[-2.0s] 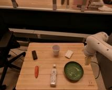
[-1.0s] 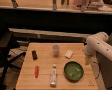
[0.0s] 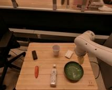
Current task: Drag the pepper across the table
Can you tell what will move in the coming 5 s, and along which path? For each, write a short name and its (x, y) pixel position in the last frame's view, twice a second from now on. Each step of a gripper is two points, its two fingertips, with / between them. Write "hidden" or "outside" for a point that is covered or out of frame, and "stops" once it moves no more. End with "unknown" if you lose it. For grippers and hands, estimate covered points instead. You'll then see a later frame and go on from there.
robot's right gripper: (80, 64)/(74, 52) (75, 65)/(68, 53) (69, 64)/(62, 53) (67, 64)/(58, 54) (64, 63)/(54, 54) (60, 62)/(50, 54) (58, 62)/(47, 54) (55, 62)/(44, 55) (53, 62)/(42, 56) (50, 64)/(39, 58) (48, 66)/(36, 60)

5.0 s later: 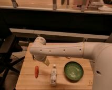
robot's right gripper: (48, 66)/(36, 60) (47, 66)/(35, 62) (45, 68)/(32, 65) (43, 69)/(31, 67) (43, 70)/(30, 68) (42, 70)/(30, 70) (41, 70)/(29, 70) (41, 70)/(29, 71) (41, 70)/(29, 71) stops

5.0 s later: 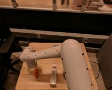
red pepper: (37, 72) (37, 72) (37, 72) (37, 72) (37, 72) (39, 71) (41, 71) (45, 69) (48, 68) (50, 67) (50, 66)
robot's right gripper: (41, 70)/(29, 72) (41, 70)/(30, 72) (41, 70)/(31, 72) (42, 70)/(31, 72) (40, 71)/(34, 72) (39, 71)/(38, 71) (41, 69)/(40, 70) (45, 68)/(44, 68) (47, 67)/(47, 67) (50, 65)/(49, 65) (50, 65)/(49, 65)

